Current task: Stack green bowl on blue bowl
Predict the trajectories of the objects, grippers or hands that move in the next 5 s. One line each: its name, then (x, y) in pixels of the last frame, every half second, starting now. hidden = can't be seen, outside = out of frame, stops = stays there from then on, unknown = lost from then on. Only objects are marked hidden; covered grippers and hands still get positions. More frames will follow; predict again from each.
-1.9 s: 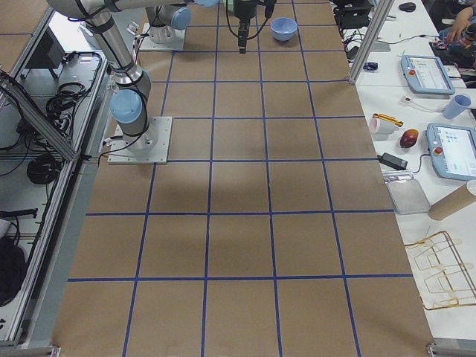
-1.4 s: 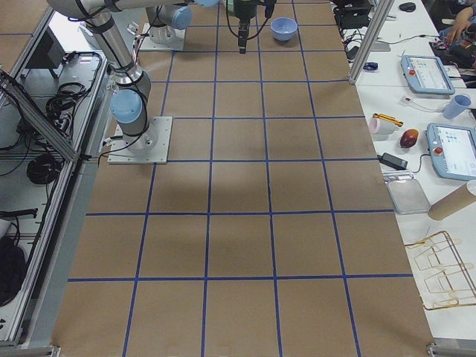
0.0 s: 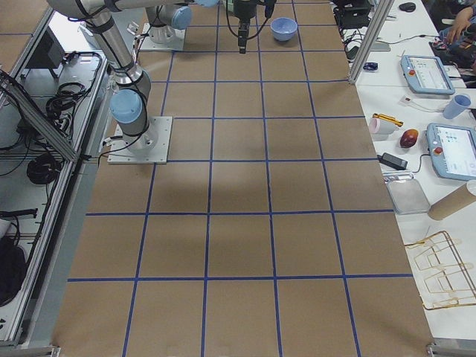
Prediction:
green bowl: (241, 7) (239, 5) (236, 4) (234, 3) hidden hidden hidden hidden hidden (284, 4) (287, 7)

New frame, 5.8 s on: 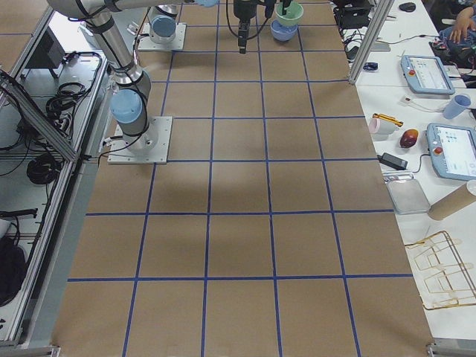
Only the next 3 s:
green bowl: (289, 14) (287, 19) (285, 24) stops

